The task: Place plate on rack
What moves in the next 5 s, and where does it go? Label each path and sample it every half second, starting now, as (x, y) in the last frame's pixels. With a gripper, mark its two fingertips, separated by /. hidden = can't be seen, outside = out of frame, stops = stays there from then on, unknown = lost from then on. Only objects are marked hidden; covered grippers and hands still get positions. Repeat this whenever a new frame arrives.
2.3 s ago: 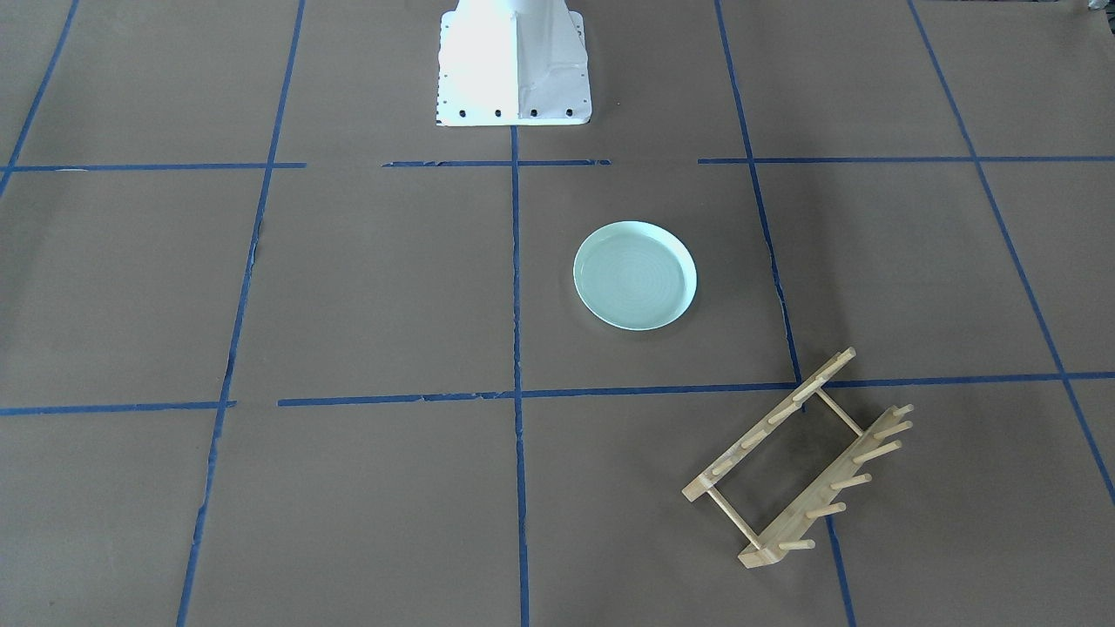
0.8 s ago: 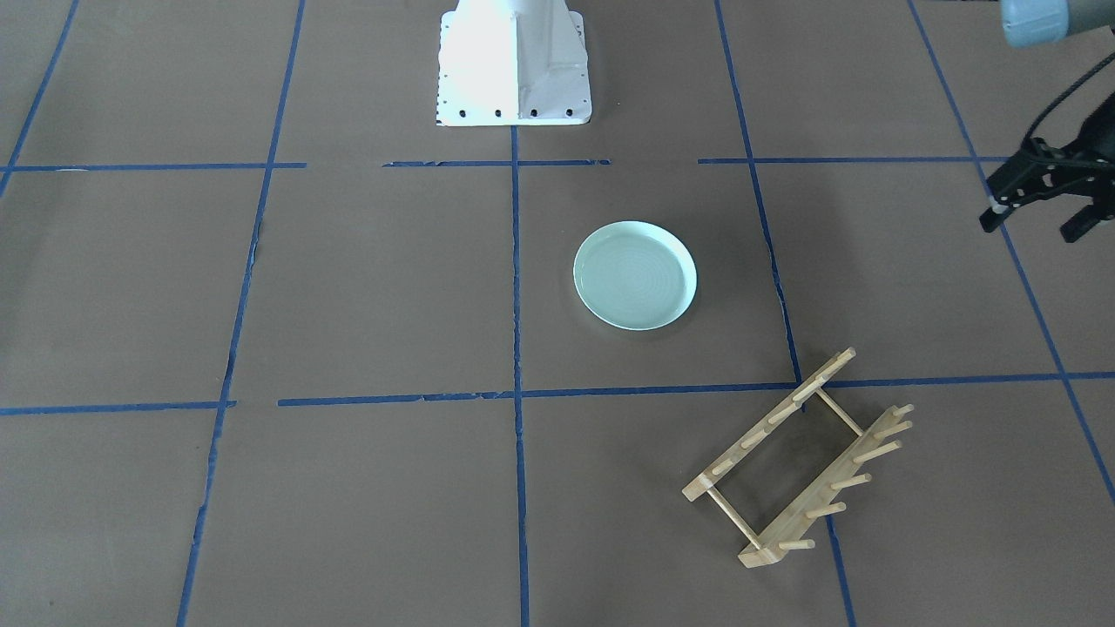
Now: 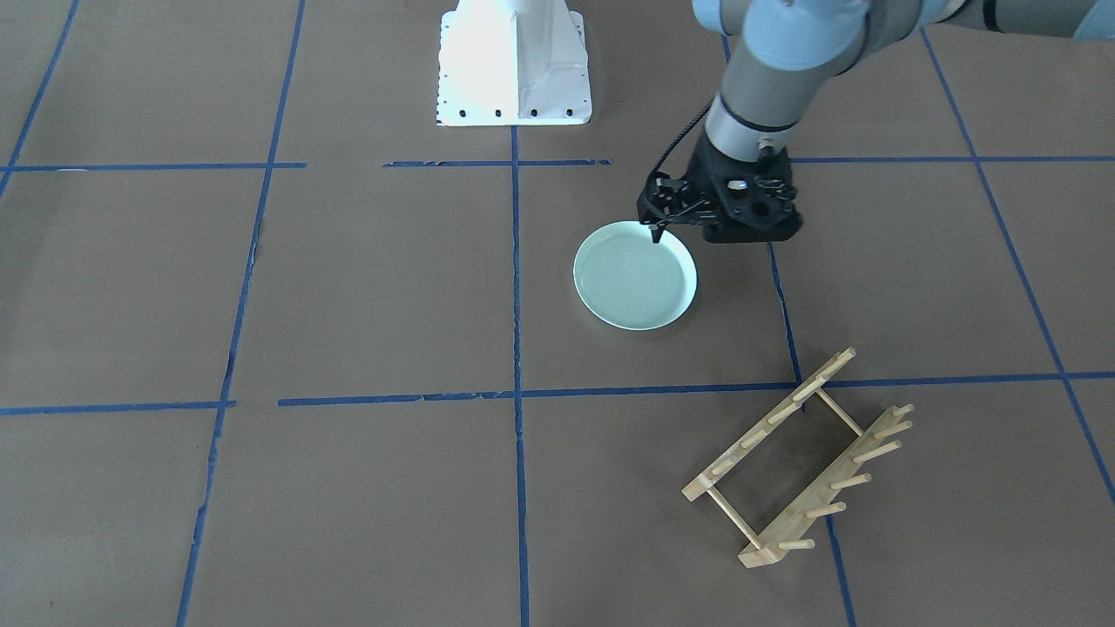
pale green plate: (634, 275) (634, 275) (634, 275) (633, 271) (632, 265) (631, 260) (699, 247) (774, 233) (780, 239) (806, 284) (841, 350)
robot's left gripper: (731, 235)/(662, 237) (635, 262)/(575, 269) (606, 275)/(550, 281) (594, 277)/(554, 281) (580, 278)/(566, 280) (577, 263)/(574, 263) (625, 236)/(623, 237) (706, 212)/(703, 212) (731, 201)/(729, 200) (751, 195)/(750, 194) (818, 289)/(818, 288)

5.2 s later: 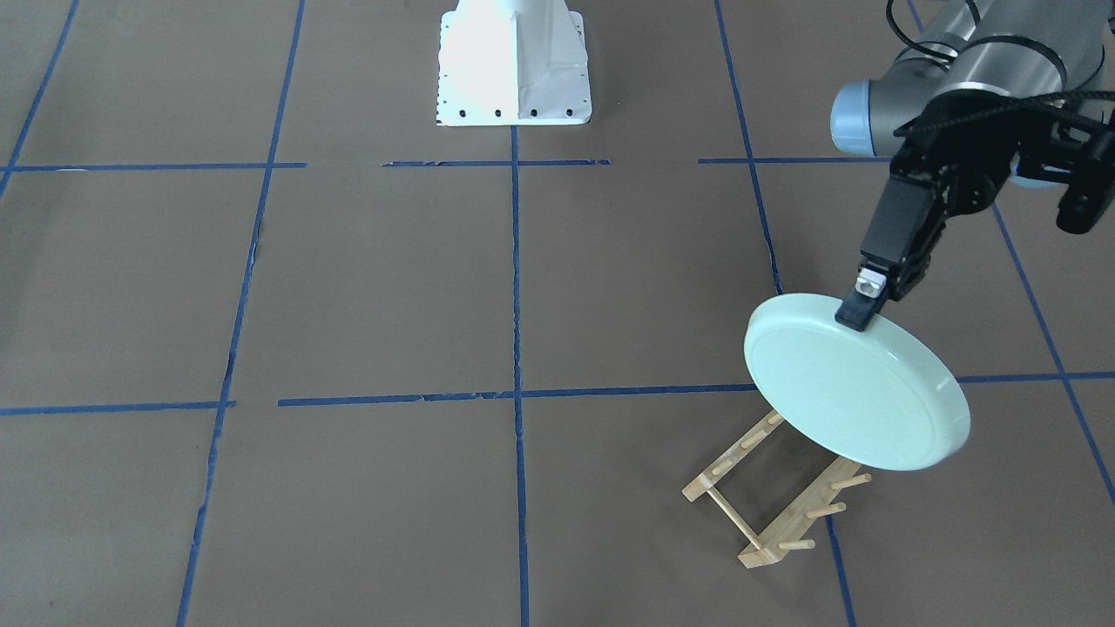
pale green plate: (857, 381) (886, 449) (877, 468) (865, 482) (841, 479) (820, 476) (818, 482) (809, 487) (786, 489) stops
robot's left gripper: (862, 347)/(862, 346) (877, 425)/(877, 424) (861, 439)/(860, 438) (838, 435)/(837, 435) (806, 436)/(805, 435) (790, 433)/(789, 433) (790, 443)/(789, 443) (793, 453)/(792, 453) (808, 462)/(789, 452) (836, 462)/(800, 442) (908, 441)/(855, 420)

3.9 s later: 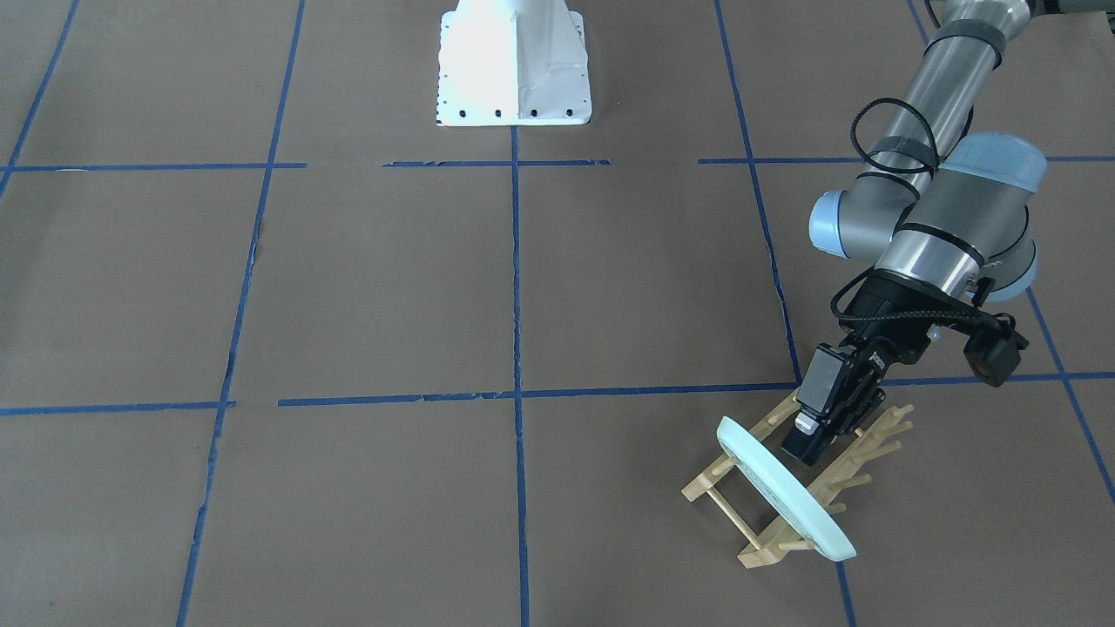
robot's left gripper: (805, 462)/(789, 453) (827, 459)/(793, 441) (890, 452)/(843, 432) (996, 376)/(928, 354) (1096, 336)/(1009, 320) outside/(1088, 308) outside outside outside outside outside

